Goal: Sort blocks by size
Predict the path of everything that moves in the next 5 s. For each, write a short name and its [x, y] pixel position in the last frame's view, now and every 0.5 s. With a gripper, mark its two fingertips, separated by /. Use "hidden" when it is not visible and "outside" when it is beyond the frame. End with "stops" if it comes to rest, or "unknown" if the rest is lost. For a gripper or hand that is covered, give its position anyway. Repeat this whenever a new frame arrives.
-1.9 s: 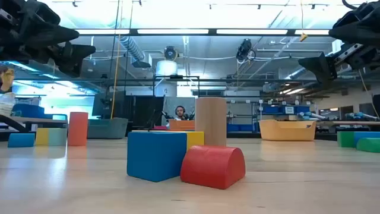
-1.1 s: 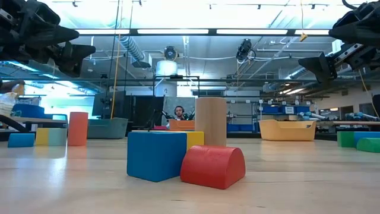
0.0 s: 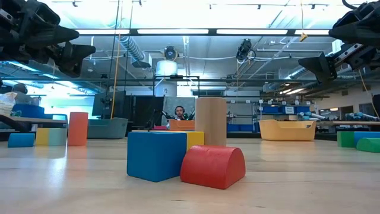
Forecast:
robot's right gripper: [327, 36]/[298, 63] [327, 36]/[298, 63] [327, 36]/[298, 63] [327, 33]/[298, 61] [323, 14]/[295, 46] [303, 16]/[290, 45] [299, 17]/[291, 44] [299, 28]/[296, 46] [328, 66]/[336, 76] [353, 79]/[365, 85] [374, 102]/[376, 101]

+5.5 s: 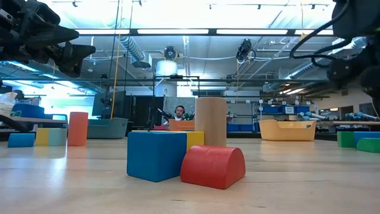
blue rectangular block: [373, 140] [373, 140] [373, 138] [339, 86] [262, 49] [199, 64] [194, 106] [194, 119] hidden hidden hidden
green half-round block: [373, 145] [367, 145] [363, 145] stops
robot's right gripper: outside outside outside [351, 91]/[354, 93] [258, 47]/[263, 51] [198, 68]/[202, 71] [195, 109]/[200, 109] [195, 123]/[200, 123] [191, 126]/[198, 127] [193, 117]/[200, 119] [194, 77]/[201, 81]

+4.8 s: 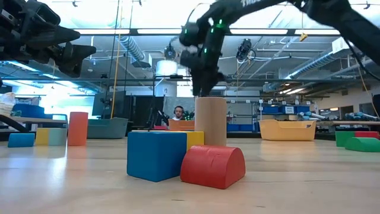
robot's right gripper: [194, 94]/[201, 97] [212, 64]/[219, 68] [269, 57]/[278, 62] [319, 72]/[334, 80] outside outside outside outside outside outside outside

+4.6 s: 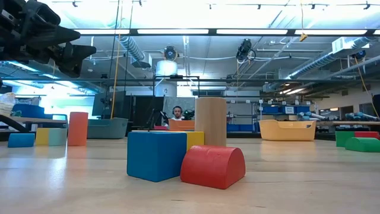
yellow block: hidden hidden [367, 54] [344, 67] [306, 88] [283, 109] [283, 119] hidden hidden hidden hidden
robot's left gripper: [94, 51]/[78, 36] [94, 50]/[78, 36] [94, 50]/[78, 36] [94, 50]/[78, 36] [94, 50]/[78, 36] [94, 51]/[78, 36] [94, 51]/[78, 36] [94, 50]/[78, 36] [94, 50]/[78, 36] [95, 36]/[78, 20] [94, 28]/[78, 11]
robot's right gripper: outside outside outside [316, 64]/[327, 67] [281, 85]/[289, 86] [277, 120]/[284, 119] [277, 125]/[286, 123] [278, 95]/[287, 95] [288, 61]/[299, 65] [332, 79]/[354, 83] [328, 87]/[353, 94]

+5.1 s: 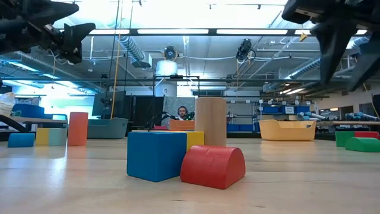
robot's left gripper: [94, 26]/[78, 9] [102, 36]/[95, 20] [104, 48]/[110, 36] [88, 55]/[102, 44] [51, 61]/[74, 49] [15, 83]/[44, 76] outside/[31, 81] [3, 114]/[36, 115] [3, 135]/[37, 139] [5, 141]/[38, 146] [1, 143]/[35, 149]
robot's right gripper: [325, 86]/[349, 92] [332, 89]/[353, 92] [351, 92]/[367, 91] [362, 70]/[371, 73] [361, 79]/[368, 84] [363, 80]/[367, 84] [359, 77]/[365, 82] [351, 74]/[358, 80] [359, 75]/[365, 82] [365, 76]/[371, 83] [363, 76]/[368, 82]

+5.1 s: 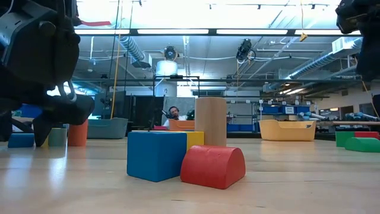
small rounded blue block: [21, 140] [21, 136] [24, 114] [85, 65] [104, 85] [105, 107] [102, 118] hidden hidden hidden hidden
robot's left gripper: [0, 144]/[34, 150] [8, 144]/[27, 147] outside/[17, 121] [83, 58]/[95, 60] [103, 80]/[111, 82] [98, 118]/[106, 120] [97, 118]/[107, 120] [99, 115]/[112, 116] [108, 89]/[119, 85] [98, 76]/[99, 68] [76, 92]/[68, 88]
robot's right gripper: [361, 75]/[367, 82] [361, 75]/[366, 82] [360, 71]/[363, 79] [358, 69]/[362, 77] [341, 70]/[350, 78] [322, 73]/[334, 81] [312, 77]/[325, 84] [313, 78]/[325, 84] [318, 79]/[328, 85] [318, 78]/[327, 84] [313, 75]/[322, 82]

